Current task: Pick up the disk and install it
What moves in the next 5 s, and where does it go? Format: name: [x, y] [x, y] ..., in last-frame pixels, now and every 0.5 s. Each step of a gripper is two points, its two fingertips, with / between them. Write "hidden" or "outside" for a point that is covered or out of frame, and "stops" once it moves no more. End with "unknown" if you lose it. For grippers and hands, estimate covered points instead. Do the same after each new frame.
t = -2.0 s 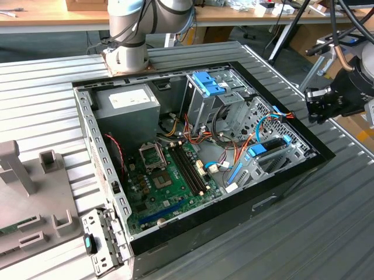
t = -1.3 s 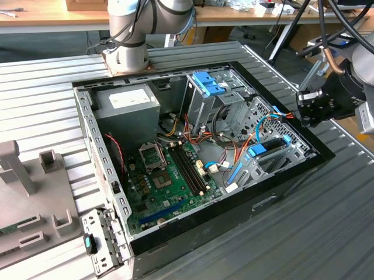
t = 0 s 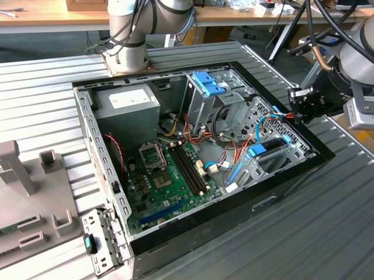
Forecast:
gripper: [297, 116]/[304, 116] [294, 115]/[300, 116] [293, 113]/[300, 113] [292, 114]/[299, 115] [292, 115]/[298, 115] [292, 115]/[298, 115] [293, 116]/[296, 116] [294, 115]/[297, 115] [296, 113]/[299, 113] [297, 114]/[300, 114] [295, 115]/[298, 116]

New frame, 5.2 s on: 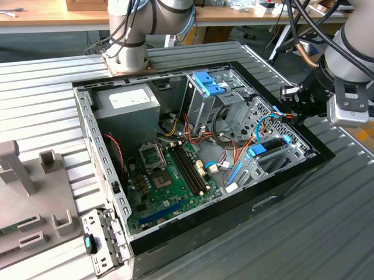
gripper: [295, 116]/[298, 116] [297, 117]/[300, 118] [300, 119]/[303, 120] [299, 122]/[302, 123] [296, 123]/[299, 124] [300, 126]/[303, 128] [299, 127]/[302, 129] [295, 128]/[298, 130] [292, 130]/[294, 132] [287, 128]/[290, 130] [289, 129]/[291, 131]

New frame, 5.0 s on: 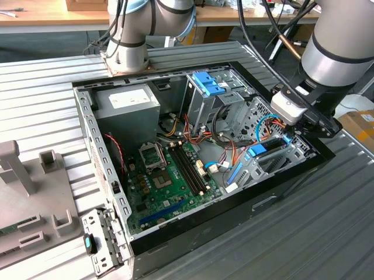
gripper: [289, 129]/[291, 131] [288, 131]/[290, 133] [285, 132]/[288, 134] [285, 132]/[288, 134] [285, 132]/[287, 134] [284, 134]/[286, 136] [283, 134]/[285, 136] [283, 134]/[285, 136] [281, 133]/[283, 135] [279, 131]/[281, 133] [277, 131]/[279, 133]

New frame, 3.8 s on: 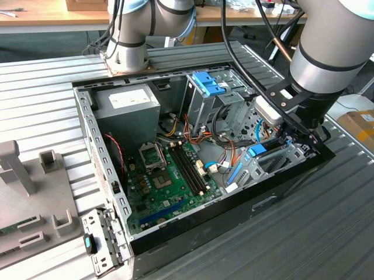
gripper: [282, 134]/[284, 136] [280, 133]/[282, 135] [277, 129]/[279, 131] [277, 132]/[279, 134] [279, 132]/[281, 135] [276, 134]/[277, 137] stops

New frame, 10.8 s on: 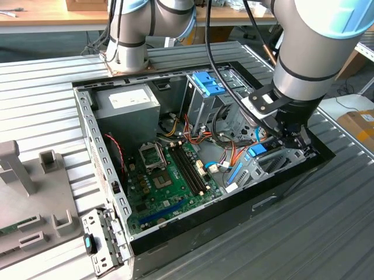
gripper: [274, 132]/[280, 139] [278, 125]/[285, 133] [279, 124]/[285, 132] [277, 126]/[284, 133] [277, 126]/[284, 133] [275, 126]/[281, 134] [271, 128]/[277, 135] [269, 128]/[275, 136] [272, 126]/[278, 133] stops

